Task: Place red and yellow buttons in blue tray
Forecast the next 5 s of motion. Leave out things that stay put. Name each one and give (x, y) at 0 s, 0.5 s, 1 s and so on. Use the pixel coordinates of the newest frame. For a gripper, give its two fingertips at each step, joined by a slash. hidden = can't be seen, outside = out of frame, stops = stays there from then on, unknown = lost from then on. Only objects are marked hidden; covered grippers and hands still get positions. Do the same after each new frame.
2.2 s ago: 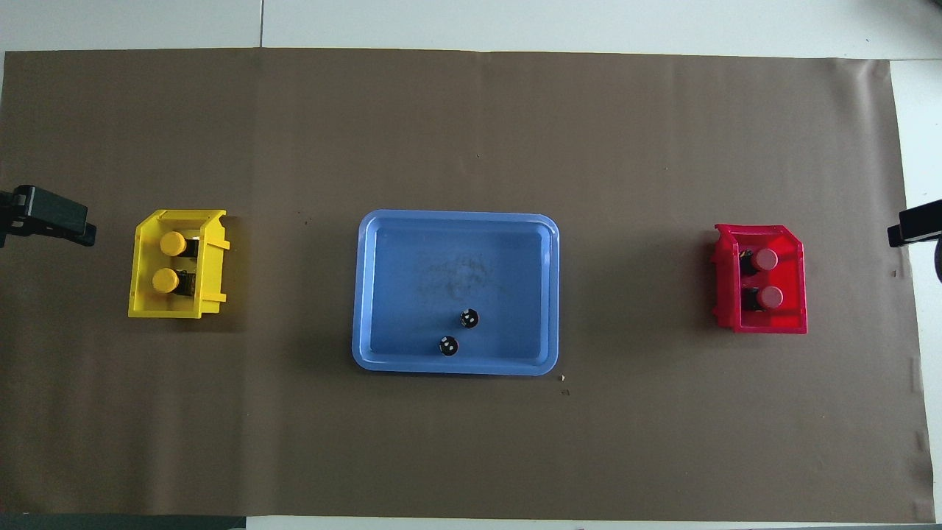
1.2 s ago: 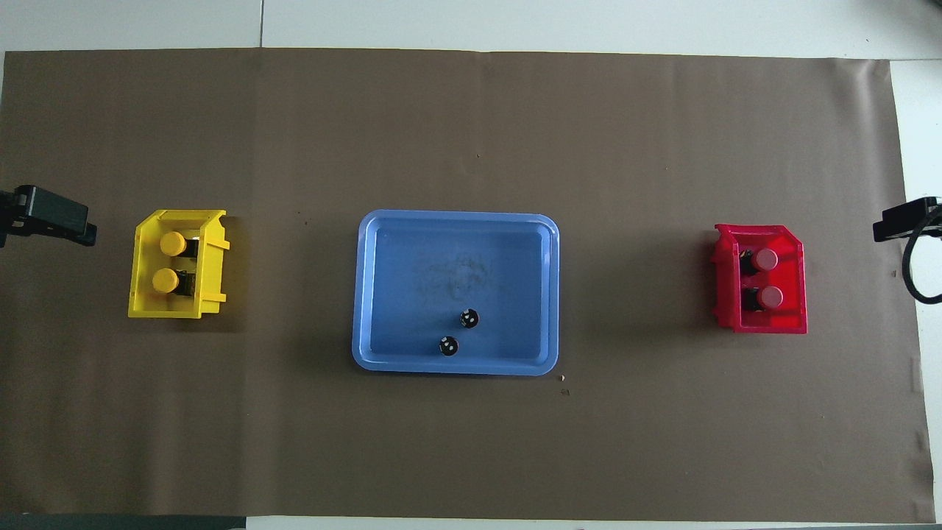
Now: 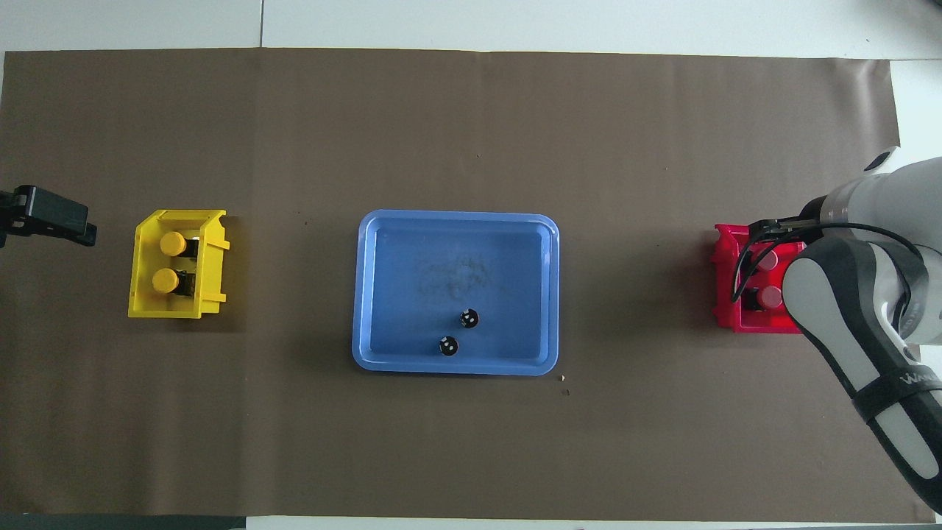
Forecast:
red push button: (760, 261) (760, 261) (760, 261) (762, 259) (771, 242) (667, 194) hidden hidden hidden (467, 256) (467, 256)
yellow push button: (178, 244) (178, 244) (178, 244) (178, 244) (178, 244) (178, 244) (178, 244) (178, 244) (178, 244) (170, 240) (167, 222)
robot's left gripper: (85, 235)/outside (85, 235)/outside (85, 235)/outside (87, 235)/(2, 237) (91, 218)/(9, 227) (156, 230)/(106, 238) (181, 229)/(143, 234) (181, 231)/(143, 236) (182, 235)/(145, 240) (179, 238)/(156, 242) (137, 205)/(109, 208)
robot's right gripper: (792, 234)/(755, 235) (783, 250)/(747, 252) (780, 258)/(744, 259) (773, 258)/(749, 260) (811, 225)/(783, 228) (590, 203)/(561, 199) (496, 240)/(472, 235) (480, 256)/(456, 251) (500, 249)/(449, 237) (713, 221)/(647, 216) (816, 279)/(760, 282)

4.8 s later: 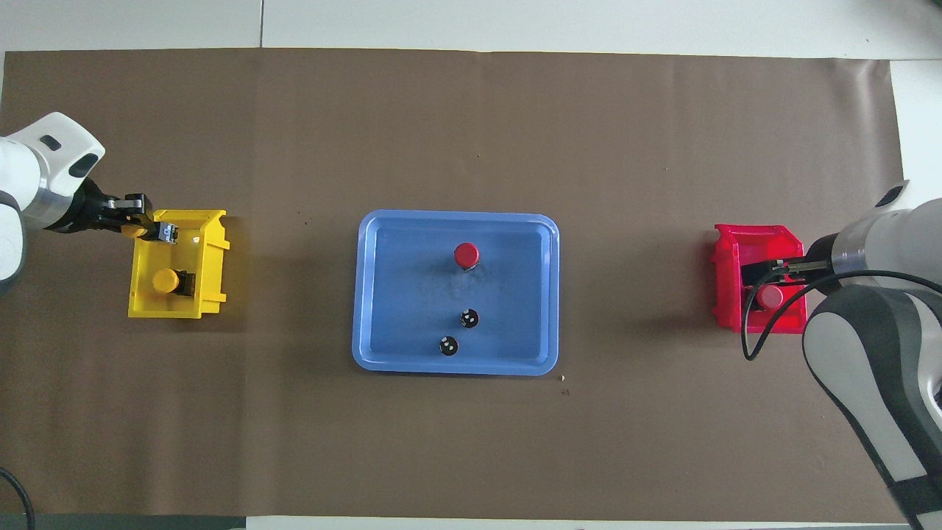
red push button: (762, 297) (762, 297) (762, 297) (762, 297) (762, 297) (771, 292) hidden hidden hidden hidden (527, 253)
yellow push button: (149, 230) (278, 234) (414, 262) hidden (427, 262) stops
robot's left gripper: (147, 222)/(121, 225) (301, 225)/(275, 232) (416, 255)/(393, 263) (424, 255)/(402, 263) (436, 238)/(397, 255) (360, 209)/(297, 226) (123, 224)/(44, 223) (130, 244)/(64, 242) (162, 266)/(117, 265) (179, 273)/(136, 273) (182, 279)/(145, 279)
robot's right gripper: (805, 272)/(744, 275) (797, 286)/(747, 290) (794, 286)/(749, 290) (788, 289)/(746, 293) (785, 296)/(751, 300) (782, 291)/(759, 294) (732, 224)/(703, 227) (550, 228)/(524, 226) (534, 246)/(510, 244) (543, 257)/(511, 254) (649, 206)/(584, 197)

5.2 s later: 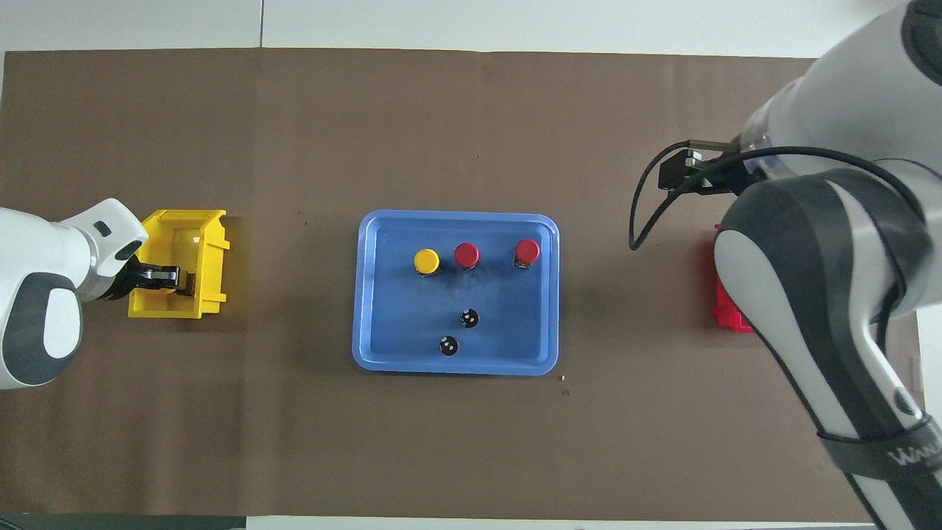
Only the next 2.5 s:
yellow push button: (172, 281) (155, 252) (290, 257) (371, 263) (384, 264) (384, 264)
robot's left gripper: (180, 280)/(150, 280) (154, 250)/(128, 251) (311, 232)/(285, 238) (389, 256)/(365, 260) (394, 255)/(361, 261) (302, 219)/(234, 231)
robot's right gripper: (744, 202)/(671, 191) outside/(888, 229) outside/(886, 234) outside/(871, 234) outside/(860, 234) outside/(861, 234)

